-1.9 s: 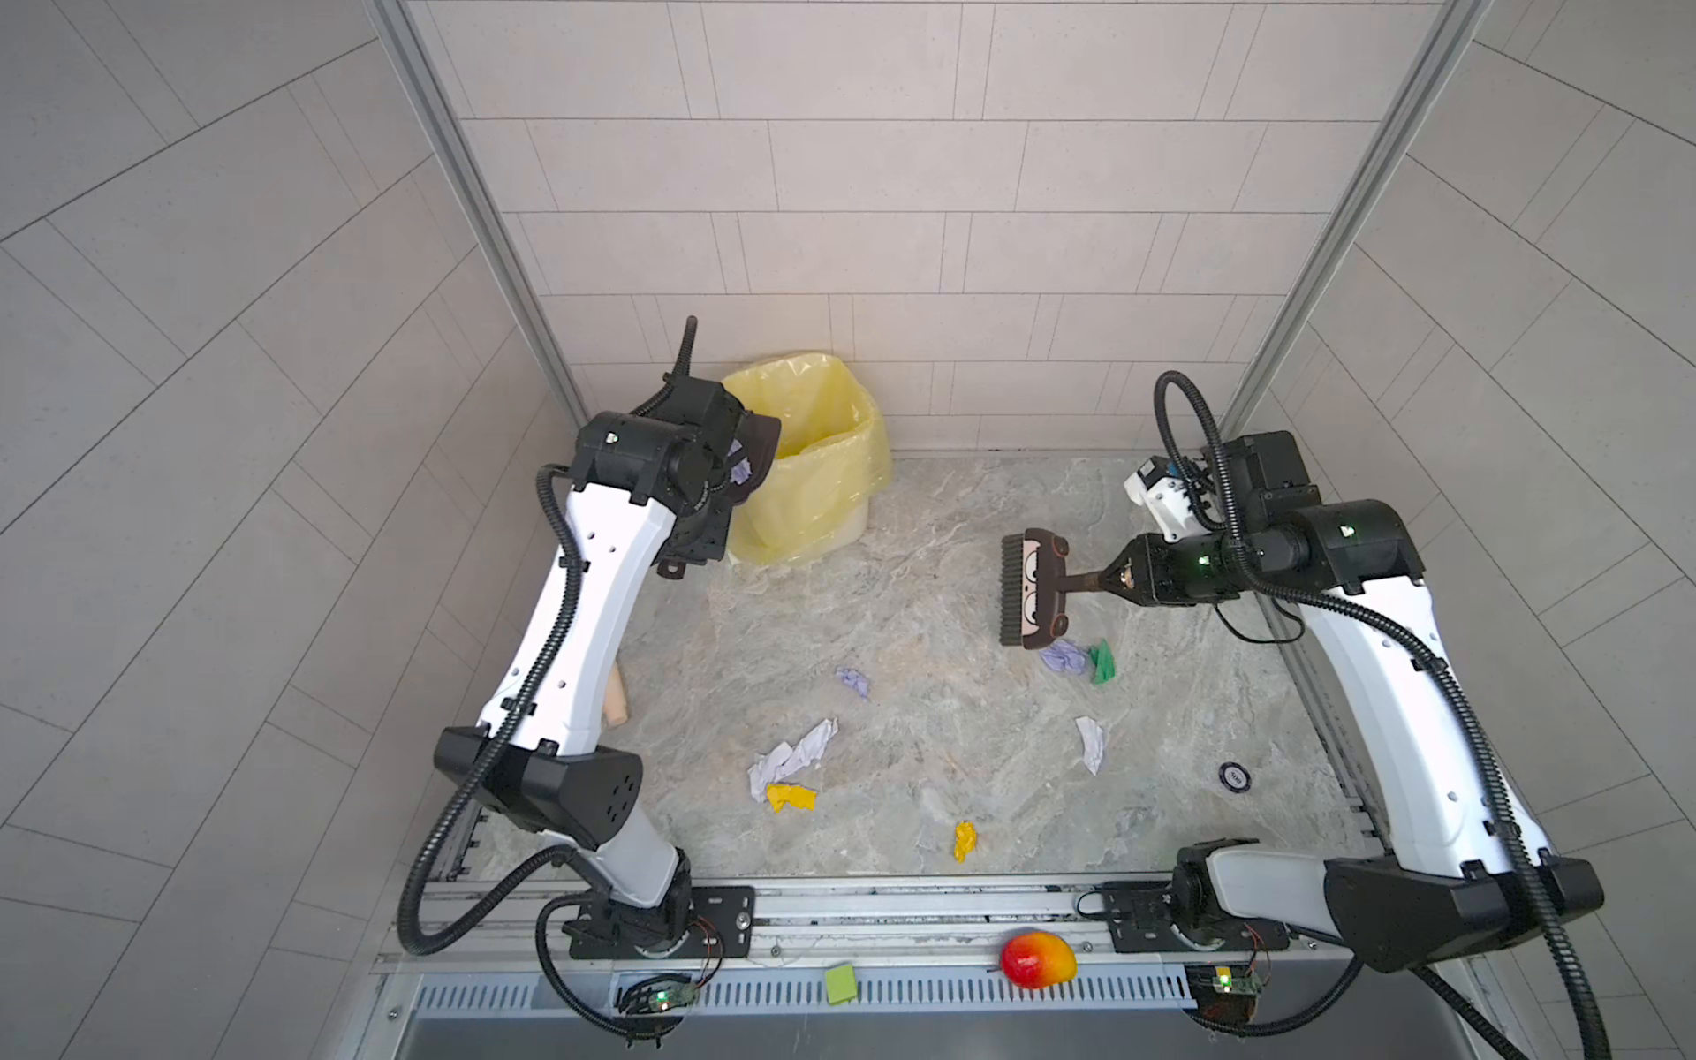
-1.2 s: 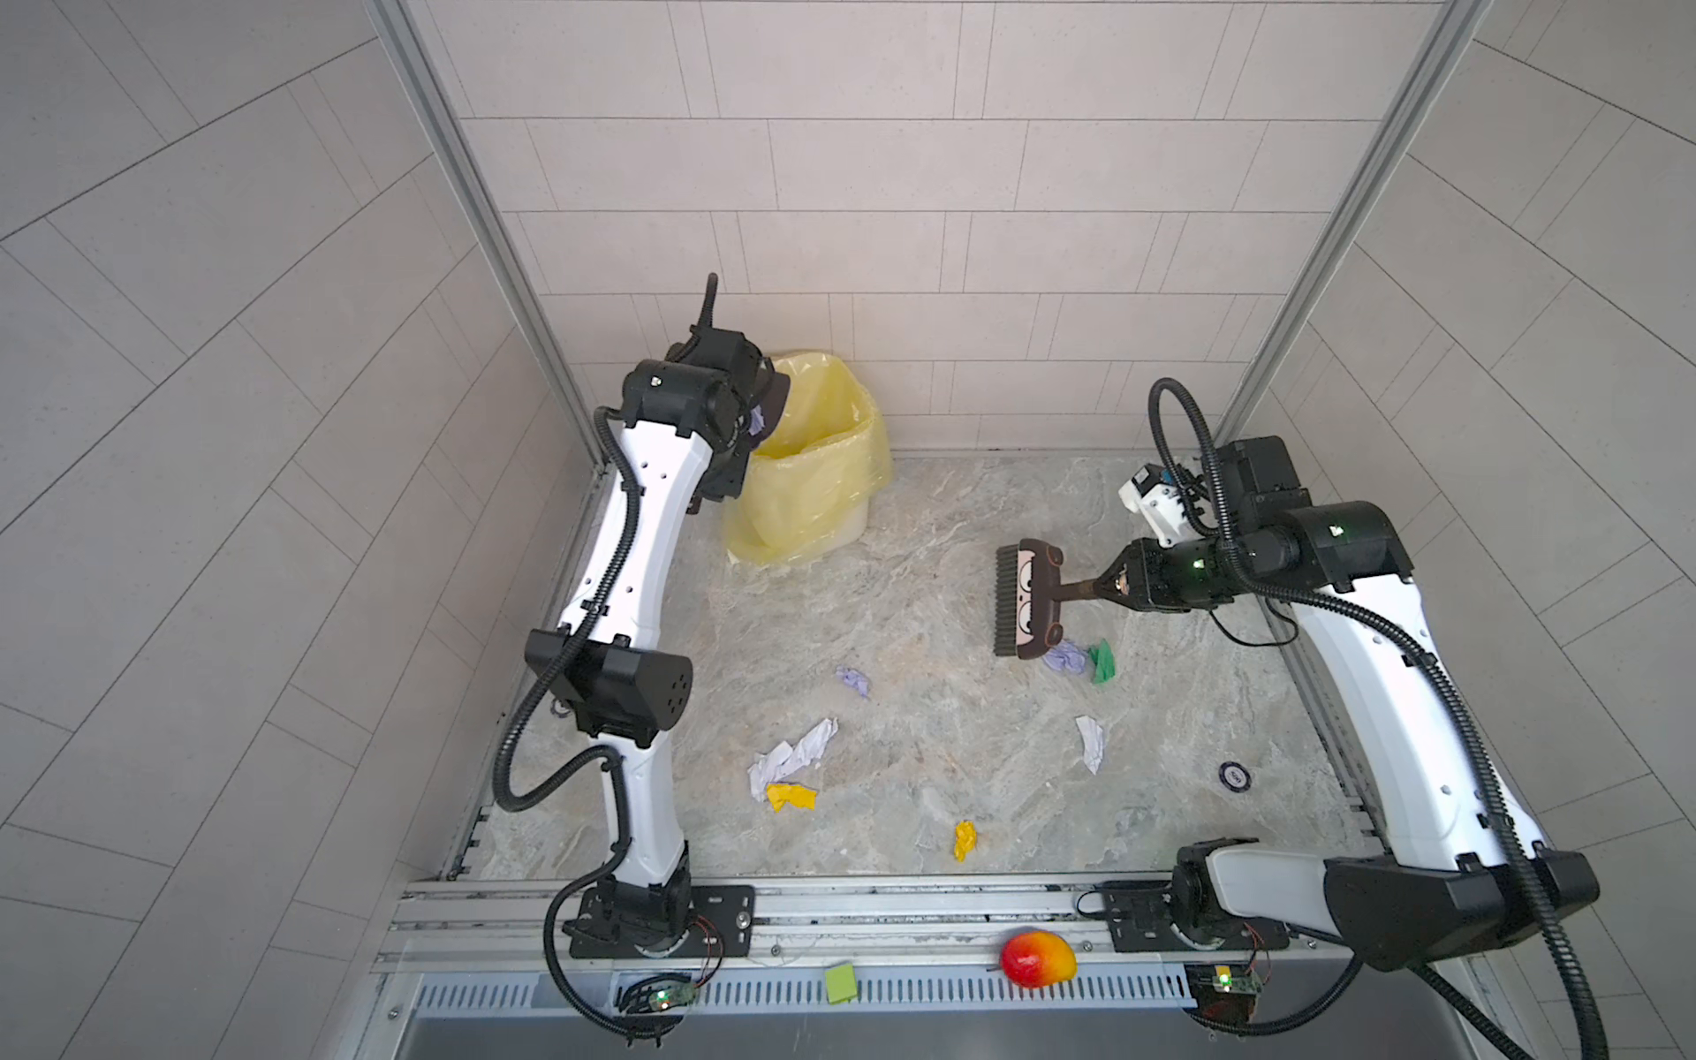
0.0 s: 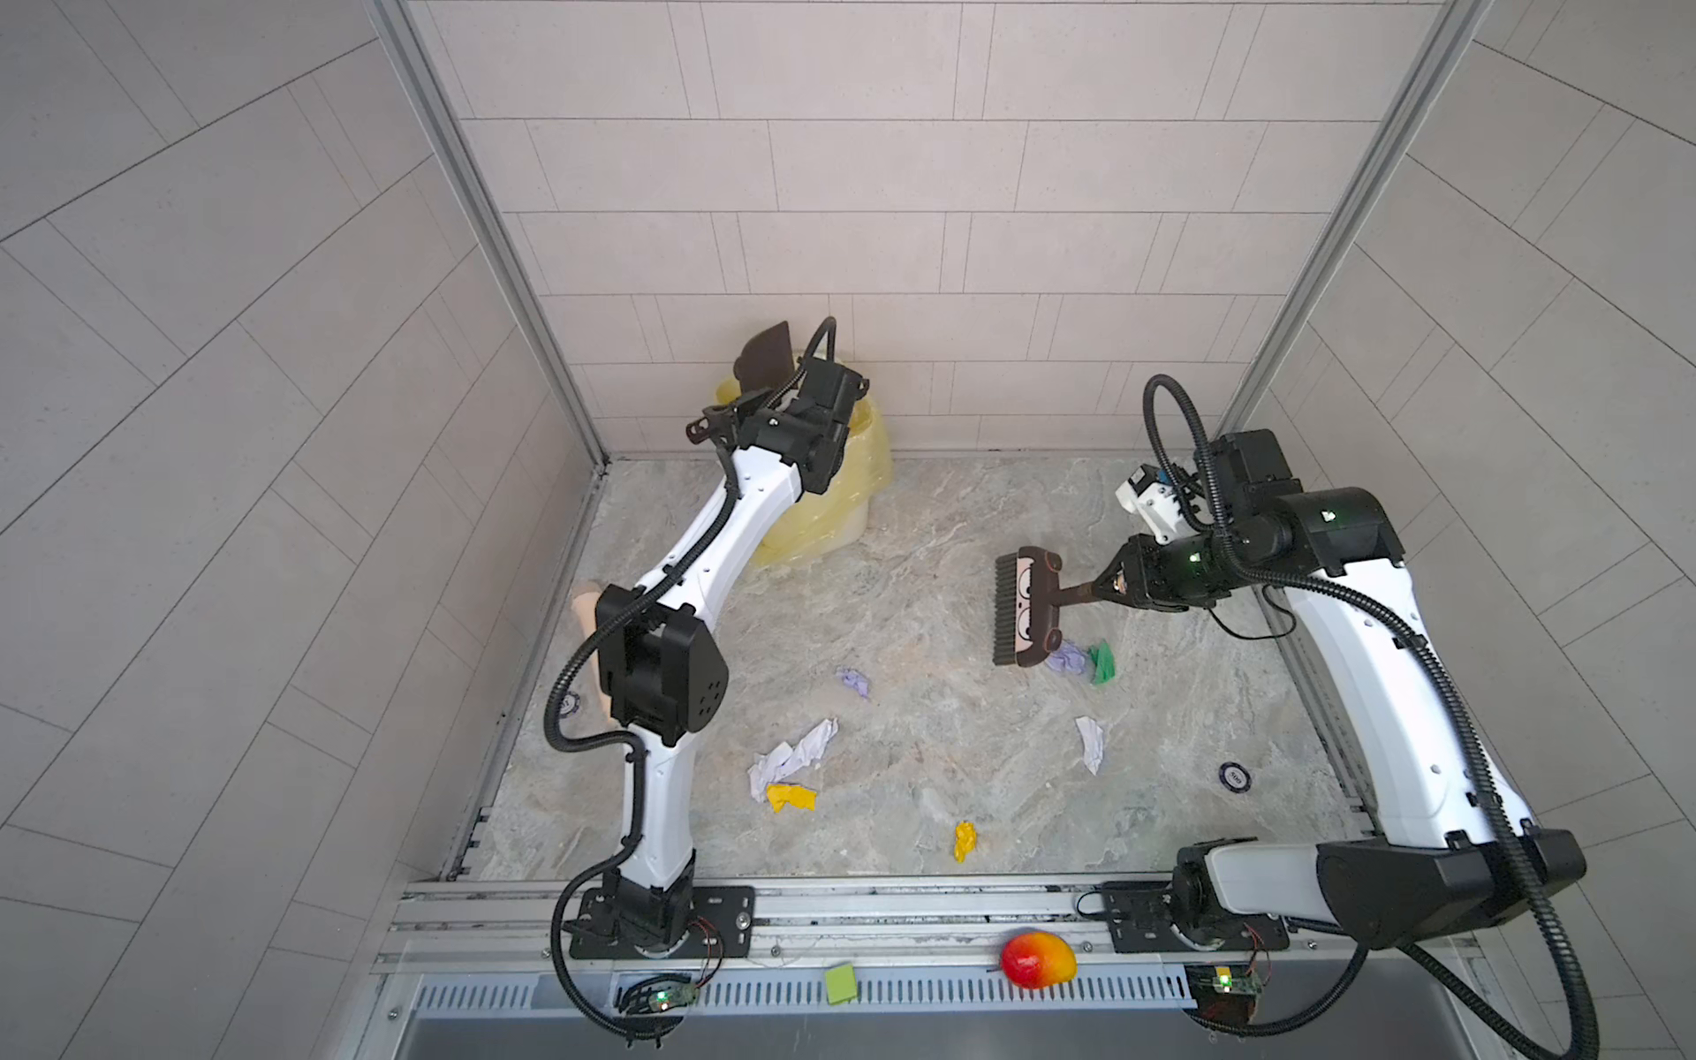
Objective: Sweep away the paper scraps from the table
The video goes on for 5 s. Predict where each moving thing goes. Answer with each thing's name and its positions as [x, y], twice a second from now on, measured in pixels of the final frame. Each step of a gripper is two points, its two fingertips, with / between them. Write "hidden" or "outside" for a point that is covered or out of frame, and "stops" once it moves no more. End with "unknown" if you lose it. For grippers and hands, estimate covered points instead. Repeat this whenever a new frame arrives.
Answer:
brown dustpan: [758, 379] [784, 356] [797, 334] [901, 531] [975, 684] [989, 734] [994, 753] [1003, 758] [1013, 760] stops
brown hand brush: [1042, 604] [1047, 605] [1058, 609] [1105, 648] [1139, 686] [1144, 724] [1145, 750] [1141, 750] [1139, 747] [1131, 743] [1084, 722]
small white paper scrap: [1089, 742] [1089, 742] [1089, 742] [1089, 742] [1089, 742] [1089, 742] [1089, 742] [1089, 742] [1089, 742] [1086, 741] [1033, 730]
left gripper: [726, 411]/[739, 427] [742, 395]/[752, 413] [748, 385]/[761, 401] [838, 556]/[848, 576] [900, 689]/[907, 710] [907, 731]/[912, 752] [917, 742]/[920, 763] [926, 742]/[929, 763] [936, 741]/[938, 763] stops
right gripper: [1092, 583]/[1092, 602] [1094, 584]/[1095, 603] [1099, 588]/[1102, 607] [1133, 628]/[1136, 647] [1155, 667]/[1158, 685] [1157, 701]/[1160, 720] [1158, 721]/[1161, 739] [1154, 717]/[1159, 736] [1152, 710]/[1158, 729] [1144, 707]/[1150, 725] [1099, 691]/[1104, 710]

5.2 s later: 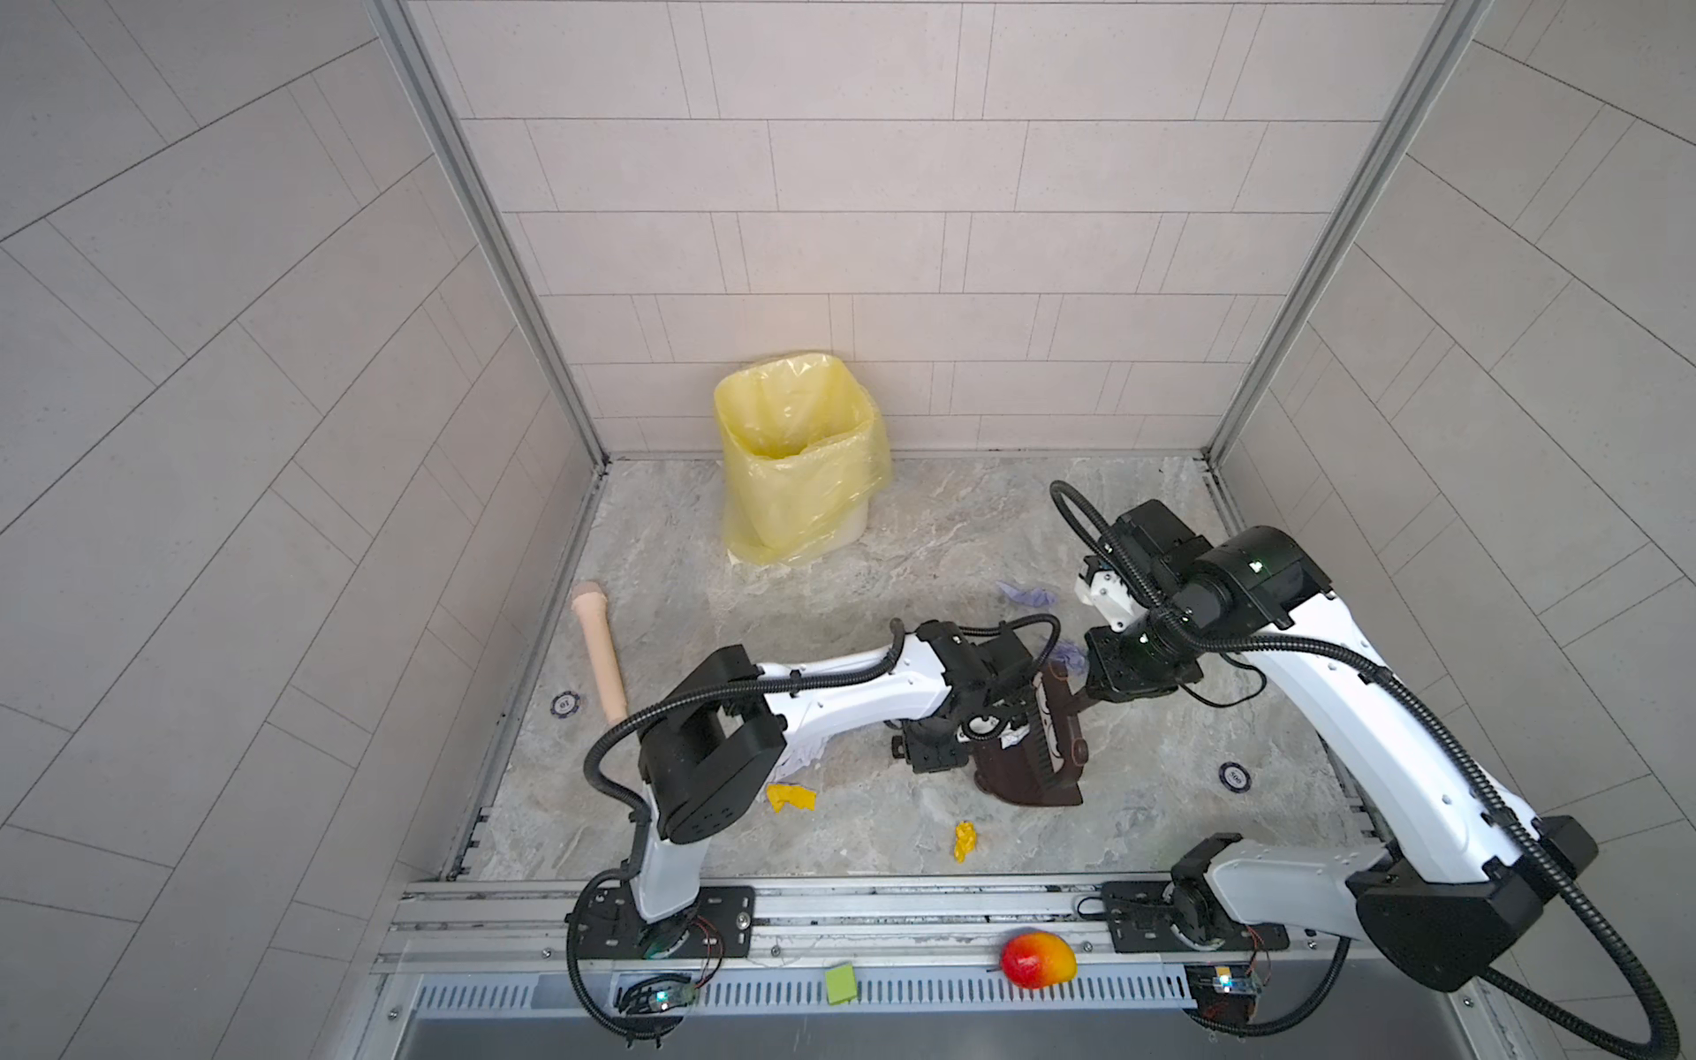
brown dustpan: [1015, 750] [1005, 720] [987, 665] [923, 571] [822, 508] [741, 471] [732, 428] [740, 393] [754, 382] [794, 385] [785, 355]
brown hand brush: [1068, 715] [1091, 692] [1096, 678] [1079, 661] [1063, 638] [1049, 625] [1049, 638] [1049, 650] stops
small white paper scrap: [1015, 726] [1006, 696] [985, 639] [909, 539] hidden hidden hidden hidden hidden hidden hidden
left gripper: [938, 734]/[941, 755] [928, 714]/[933, 734] [910, 675]/[919, 694] [853, 603]/[865, 620] [761, 552]/[776, 566] [693, 516]/[711, 529] [692, 471]/[710, 482] [711, 436]/[730, 446] [721, 415]/[736, 429] [749, 406]/[757, 425] [739, 384]/[750, 402]
right gripper: [1084, 686]/[1089, 705] [1112, 669]/[1116, 687] [1125, 660]/[1128, 679] [1117, 645]/[1119, 664] [1105, 620]/[1107, 639] [1096, 604]/[1099, 623] [1097, 614]/[1099, 633] [1095, 622]/[1100, 640] stops

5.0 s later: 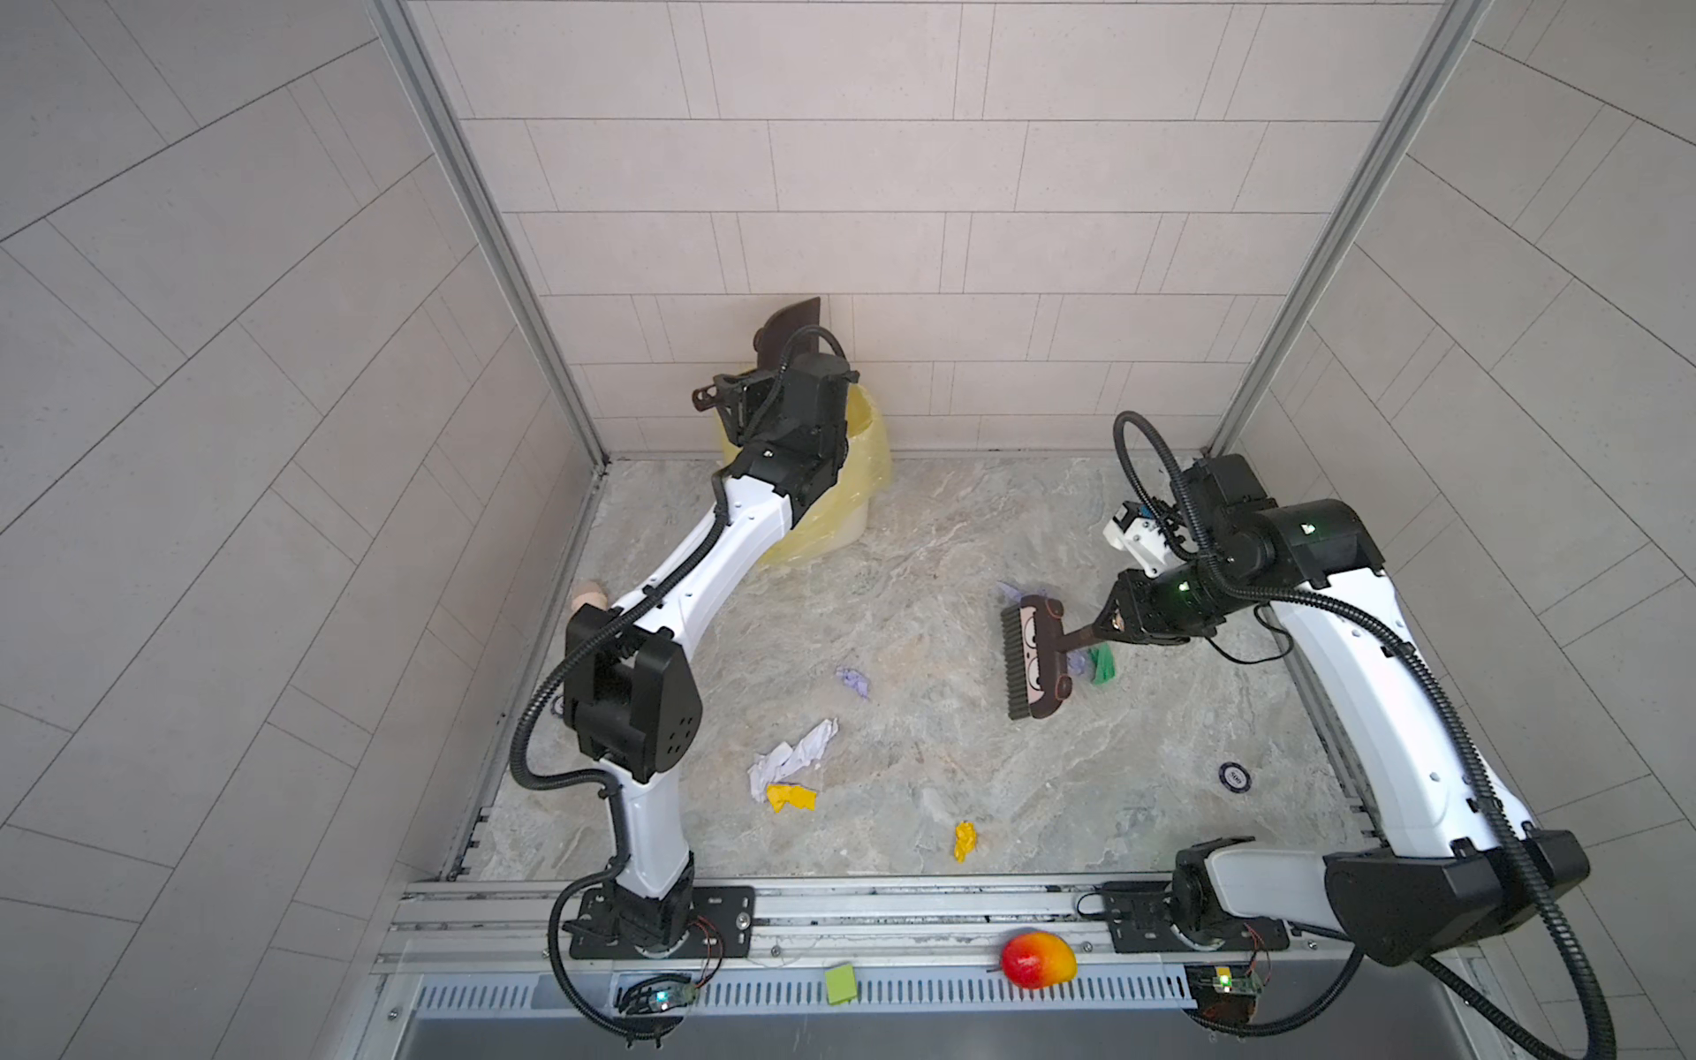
brown dustpan: [782, 355] [830, 360] [851, 397] [869, 435] [881, 507] [895, 607] [938, 706] [961, 764] [970, 795] stops
brown hand brush: [1049, 652] [975, 715] [969, 778] [1005, 750] [1046, 710] [1087, 708] [1102, 717] [1083, 720] stops
small yellow paper scrap: [965, 840] [965, 840] hidden [1012, 787] [1032, 760] stops
left gripper: [737, 382]/[747, 400] [771, 413]/[787, 427] [792, 465]/[808, 479] [811, 498]/[827, 511] [821, 560]/[836, 574] [834, 644]/[846, 661] [869, 729]/[879, 748] [884, 776]/[893, 797] [891, 803]/[896, 824] stops
right gripper: [1094, 623]/[1100, 641] [1020, 678]/[1028, 694] [1004, 740]/[1014, 756] [1019, 723]/[1030, 739] [1056, 689]/[1066, 705] [1097, 686]/[1108, 702] [1107, 693]/[1118, 709] [1091, 696]/[1101, 712] stops

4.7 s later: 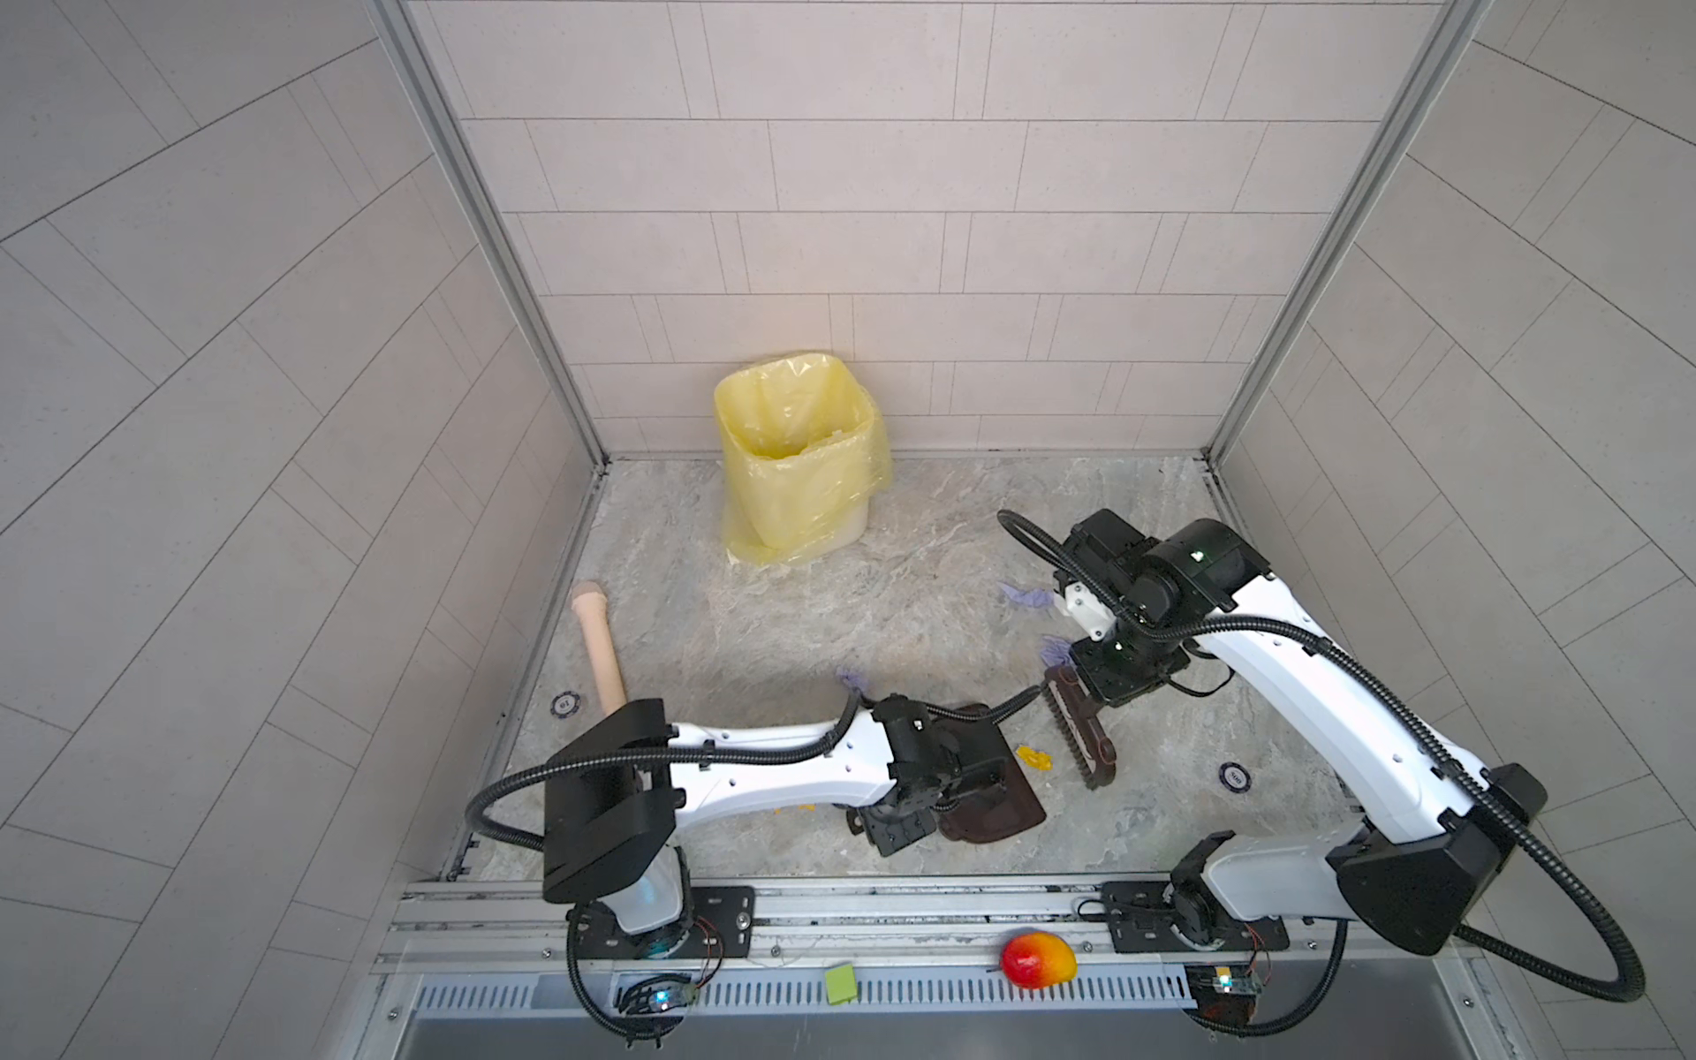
brown dustpan: [975, 790] [980, 792] [980, 795] [979, 794] [980, 792] [980, 792] [978, 785] [976, 741] [935, 653] [851, 574] [757, 523]
brown hand brush: [1084, 718] [1076, 716] [1076, 719] [1077, 723] [1062, 730] [1022, 733] [1037, 723] [1075, 686] [1070, 690] [1049, 683] [1043, 683]
left gripper: [896, 800]/[901, 821] [901, 800]/[906, 821] [900, 803]/[905, 824] [899, 803]/[905, 824] [901, 803]/[906, 824] [901, 803]/[906, 824] [899, 797]/[904, 818] [899, 764]/[908, 785] [867, 691]/[879, 709] [796, 624]/[811, 639] [715, 579]/[733, 592]
right gripper: [1089, 692]/[1100, 708] [1082, 687]/[1092, 703] [1081, 687]/[1092, 703] [1080, 691]/[1091, 707] [1064, 696]/[1075, 712] [1030, 699]/[1040, 715] [1046, 690]/[1057, 706] [1096, 664]/[1104, 683] [1098, 667]/[1103, 686] [1085, 656]/[1091, 675] [1081, 655]/[1089, 674]

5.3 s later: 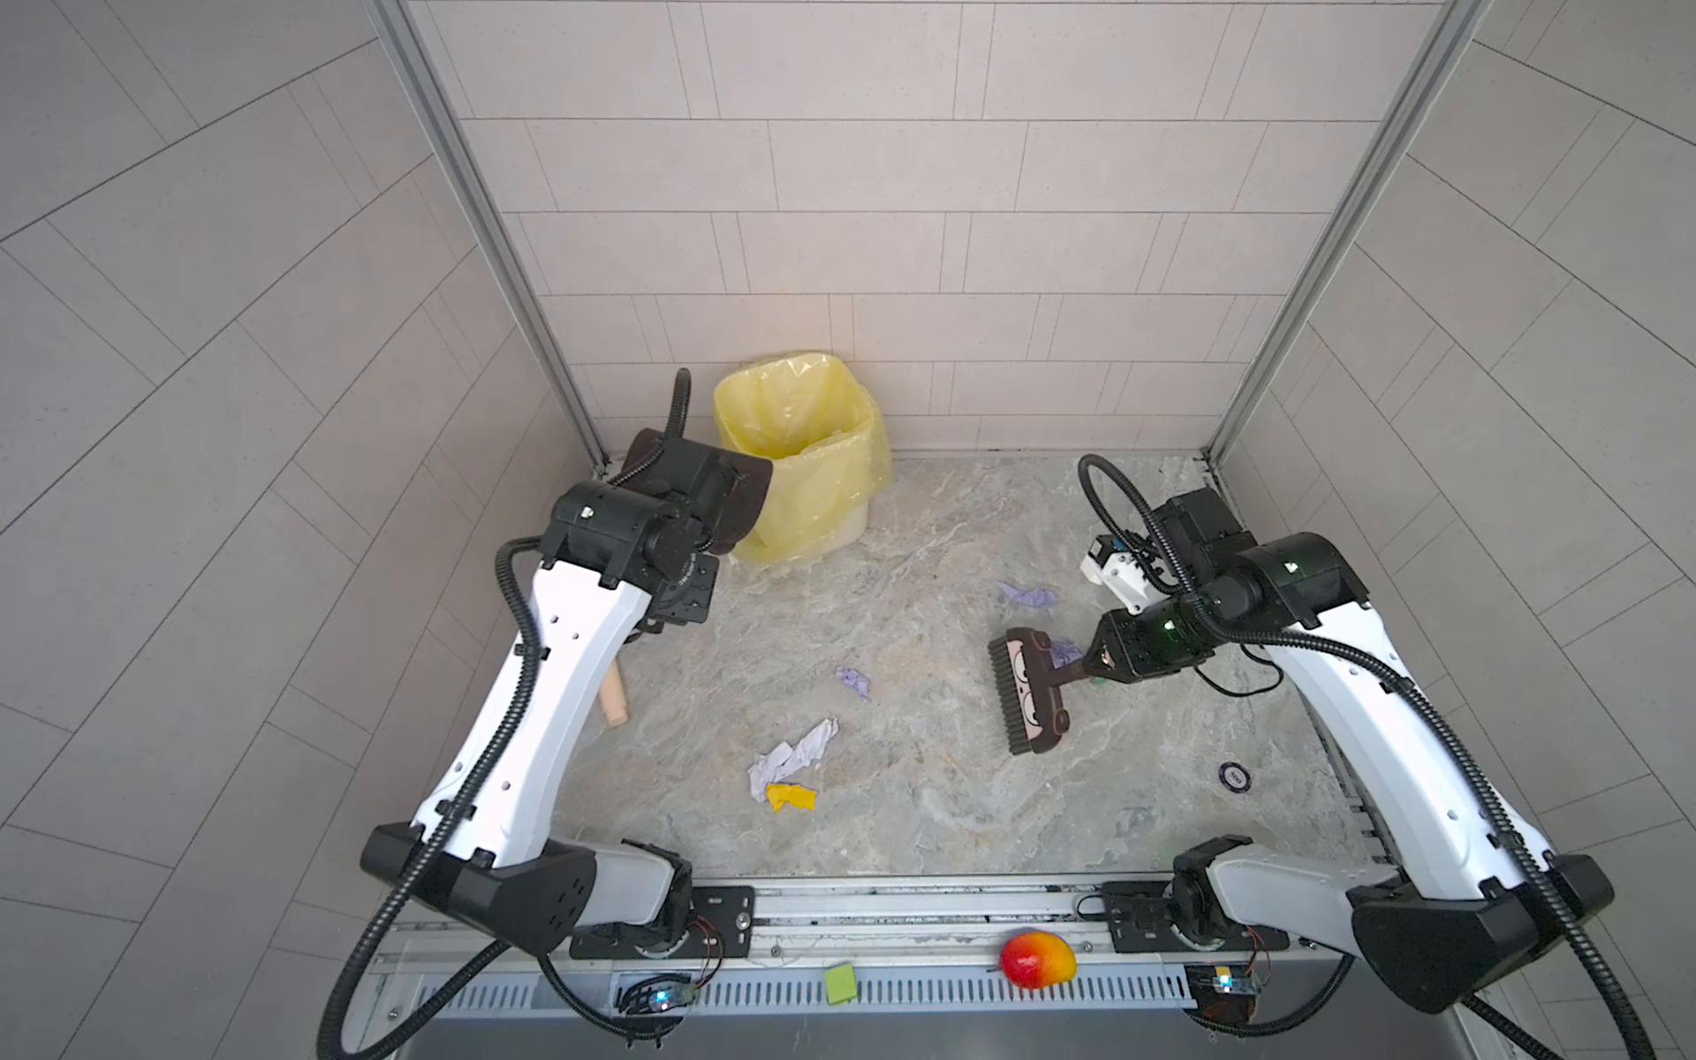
brown dustpan: [697, 498] [697, 448] [709, 401] [721, 385] [761, 387] [775, 376] [781, 337] [864, 409] [894, 549] [892, 628] [862, 641]
brown hand brush: [1042, 686] [1042, 700] [1042, 706] [1047, 712] [1049, 708] [1051, 705] [1061, 692] [1094, 629] [1081, 579] [1049, 570] [1010, 605]
long purple paper scrap: [1028, 596] [1028, 596] [1028, 596] [1028, 596] [1028, 596] [1028, 596] [1028, 596] [1028, 596] [1028, 596] [1019, 606] [996, 629]
left gripper: [665, 556]/[684, 567] [670, 503]/[689, 514] [687, 456]/[705, 467] [703, 433]/[721, 444] [728, 418]/[742, 433] [734, 405]/[745, 423] [732, 388]/[745, 404] [810, 470]/[826, 484] [833, 594]/[847, 609] [829, 668]/[843, 684] [803, 688]/[819, 704]
right gripper: [1081, 657]/[1089, 676] [1084, 668]/[1092, 686] [1087, 674]/[1093, 693] [1089, 678]/[1097, 696] [1092, 674]/[1099, 692] [1093, 671]/[1101, 690] [1099, 662]/[1107, 680] [1115, 607]/[1124, 623] [1087, 556]/[1099, 572] [1040, 548]/[1054, 563] [990, 586]/[1006, 600]

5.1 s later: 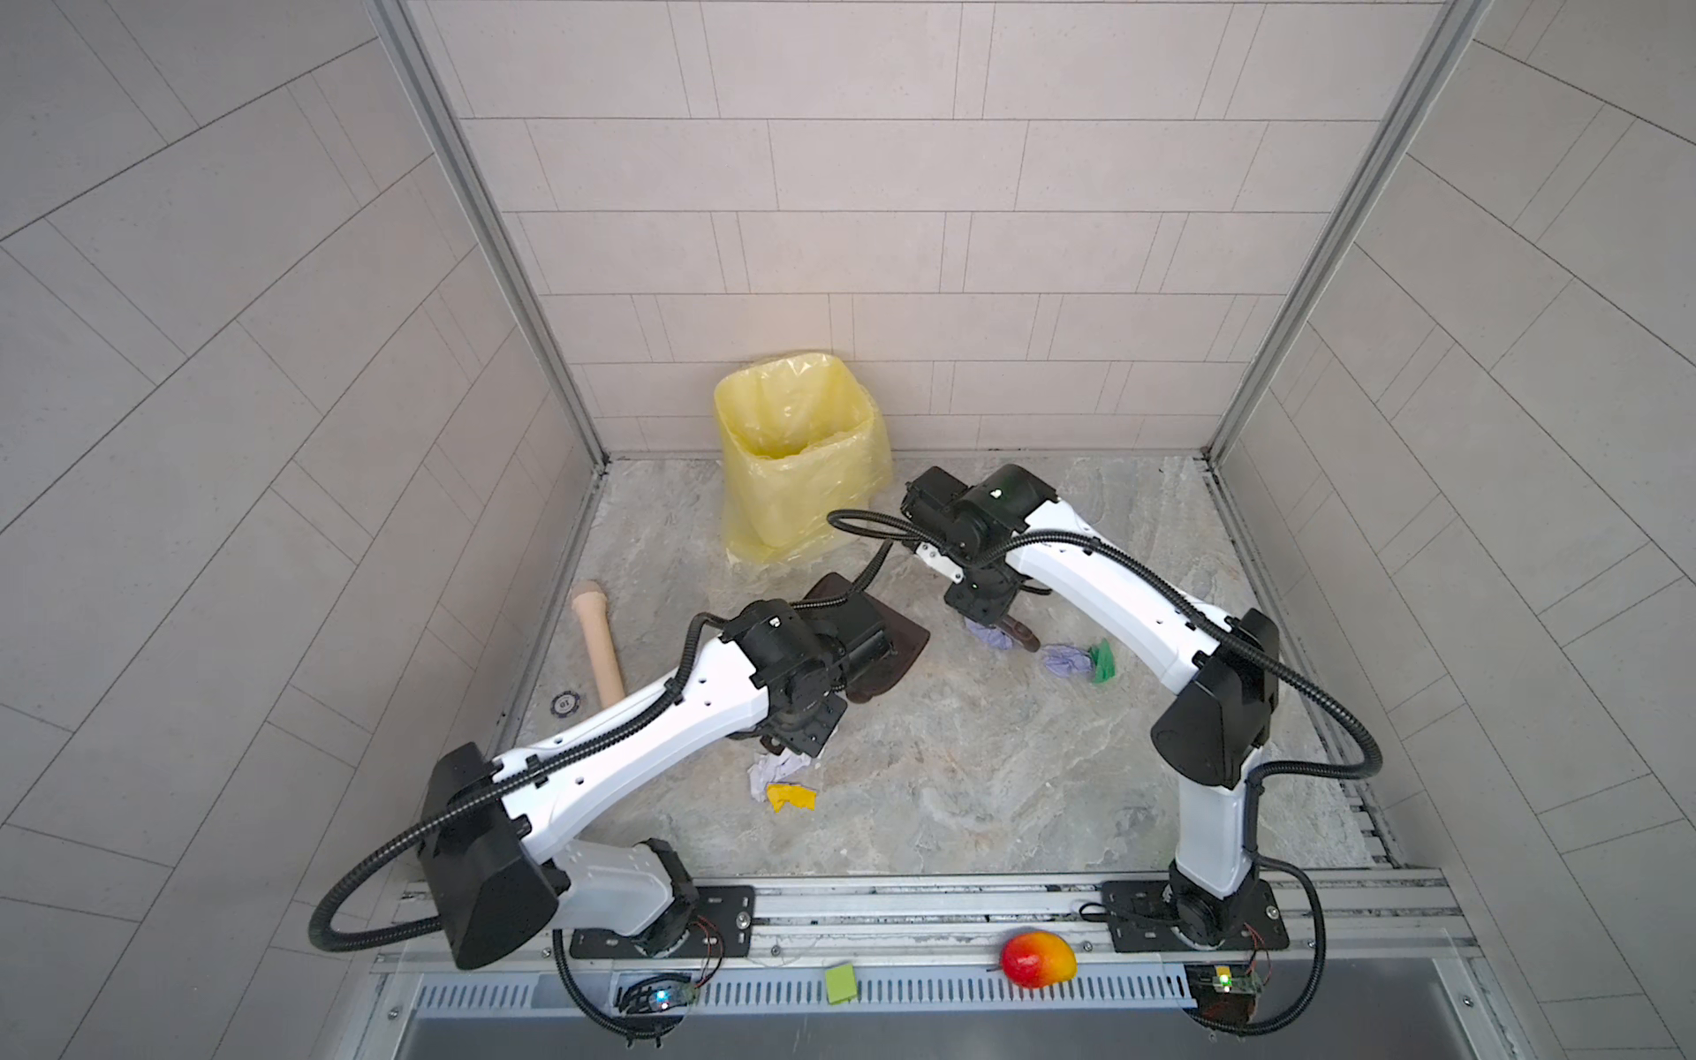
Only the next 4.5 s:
brown dustpan: [856, 644] [843, 662] [861, 684] [906, 750] [930, 776] [946, 774] stops
brown hand brush: [1002, 612] [996, 670] [1012, 708] [1042, 697] [1036, 697] [1034, 694] [1030, 695] [1027, 701] [1019, 707] [1004, 715]
long purple paper scrap: [991, 633] [983, 686] [994, 731] stops
left gripper: [798, 692]/[814, 708] [784, 713]/[800, 729] [798, 737]/[814, 753] [835, 782]/[848, 800] [859, 798]/[869, 816] [874, 795]/[885, 814] [878, 796]/[889, 815] [880, 799]/[890, 817] [878, 805]/[889, 823] [872, 811]/[882, 829]
right gripper: [980, 594]/[996, 607] [975, 655]/[991, 665] [996, 684]/[1012, 694] [1034, 670]/[1047, 684] [1028, 670]/[1042, 684] [1026, 665]/[1039, 678] [1022, 665]/[1035, 678] [1019, 668]/[1032, 682] [1012, 673]/[1025, 686] [999, 681]/[1012, 694]

